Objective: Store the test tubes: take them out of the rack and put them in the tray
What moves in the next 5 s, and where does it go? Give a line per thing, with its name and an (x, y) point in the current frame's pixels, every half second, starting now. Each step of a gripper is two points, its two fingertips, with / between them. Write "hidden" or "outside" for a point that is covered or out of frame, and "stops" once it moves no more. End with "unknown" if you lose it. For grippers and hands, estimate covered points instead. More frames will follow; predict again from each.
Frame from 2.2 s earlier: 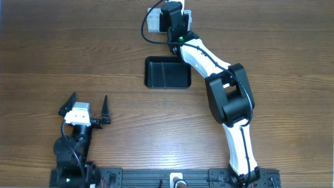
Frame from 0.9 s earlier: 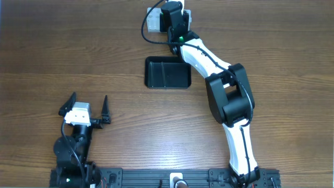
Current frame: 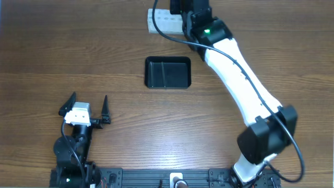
clear test tube: hidden (176, 41) (172, 63) (172, 70) (171, 73) (172, 74) (178, 73) (185, 73) stops
right gripper: (182, 11)/(186, 11) (175, 37)/(180, 37) (171, 57)/(174, 57) (171, 62)/(175, 62) (169, 64)/(176, 65) (169, 58)/(178, 60) (177, 29)/(186, 30) (183, 14)/(193, 14) (184, 14)/(193, 14) (186, 15)/(191, 15) (187, 15)/(190, 15)

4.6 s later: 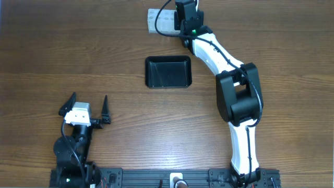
clear test tube: hidden hidden hidden hidden (185, 54) (181, 68) (181, 72) stops
right gripper: (186, 15)/(190, 15) (187, 15)/(190, 15) (188, 11)/(192, 11) (202, 19)/(207, 19) (184, 48)/(188, 48) (180, 60)/(183, 60) (179, 61)/(184, 62) (180, 56)/(187, 57) (194, 52)/(211, 53) (228, 51)/(265, 50) (226, 78)/(260, 78)

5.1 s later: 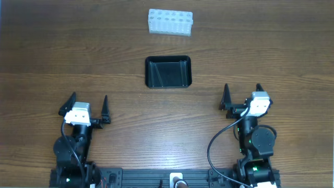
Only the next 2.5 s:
right gripper: (226, 84)/(259, 84) (227, 87)/(260, 87) (229, 91)/(261, 91) (230, 95)/(262, 95) stops

